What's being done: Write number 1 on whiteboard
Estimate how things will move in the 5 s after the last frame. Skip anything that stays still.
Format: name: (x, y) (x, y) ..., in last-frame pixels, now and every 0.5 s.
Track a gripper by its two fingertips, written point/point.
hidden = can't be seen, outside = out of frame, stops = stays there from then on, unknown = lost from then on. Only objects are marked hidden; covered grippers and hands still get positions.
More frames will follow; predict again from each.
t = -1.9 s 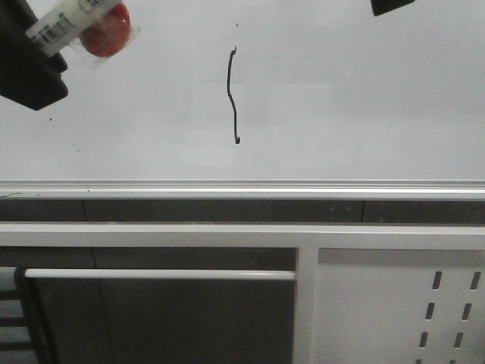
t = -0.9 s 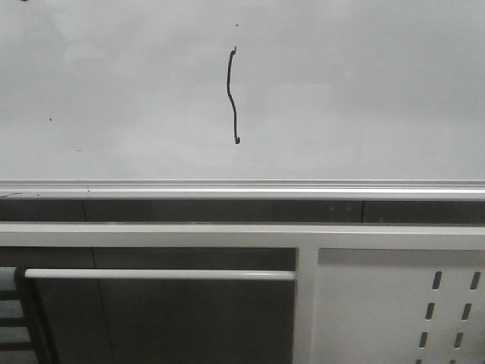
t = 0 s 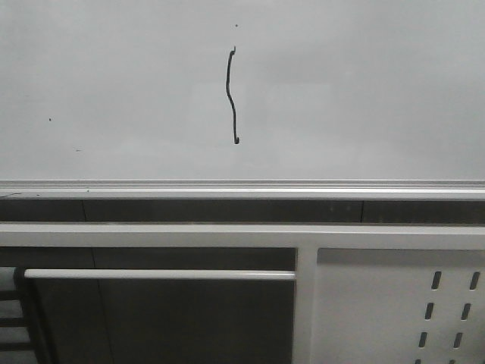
white marker with red magnet: hidden hidden hidden (14, 42) (30, 48) (45, 53) (50, 56) (67, 58) (91, 61) stops
left black gripper: outside outside outside (52, 130)/(32, 102) (73, 120)/(54, 114) (94, 110)/(76, 125) (104, 111)/(81, 128) (126, 114)/(95, 130) (153, 116)/(115, 131) stops

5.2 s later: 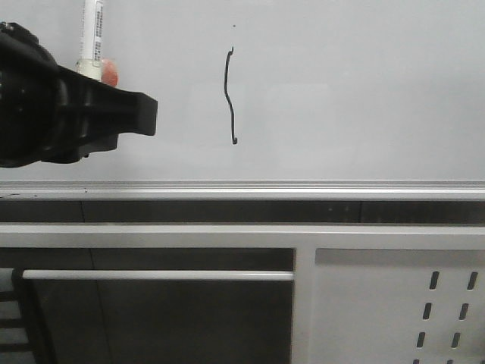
white marker with red magnet: (92, 61) (90, 58) (78, 15) (60, 9) (57, 5) (48, 12) (13, 24) (34, 35) (68, 46) (85, 55) (80, 57)
left black gripper: (154, 118)/(116, 132) (152, 112)/(115, 128) (133, 66)/(110, 92) (104, 72)/(83, 79) (94, 47)/(74, 37) (93, 26)/(75, 27) (63, 87)/(44, 85) (80, 104)/(60, 103) (108, 110)/(87, 110) (122, 116)/(101, 116) (121, 115)/(98, 117)

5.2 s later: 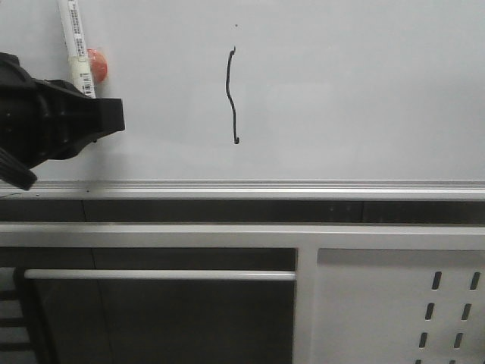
white marker with red magnet: (78, 58) (74, 61) (81, 63) (88, 65) (91, 67) (90, 68) (90, 68) (90, 68) (89, 68) (86, 69) (85, 69)
left black gripper: (120, 115)/(96, 118) (116, 122)/(92, 121) (124, 123)/(98, 123) (131, 124)/(104, 124) (135, 124)/(107, 126) (135, 124)/(107, 126) (135, 124)/(107, 126) (134, 124)/(107, 126) (134, 124)/(107, 126) (135, 125)/(101, 129) (137, 133)/(102, 133)

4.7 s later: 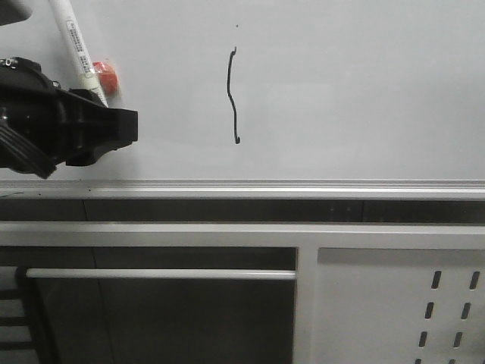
left black gripper: (135, 126)/(97, 130) (138, 138)/(105, 135) (117, 74)/(89, 50) outside outside outside outside outside outside outside outside

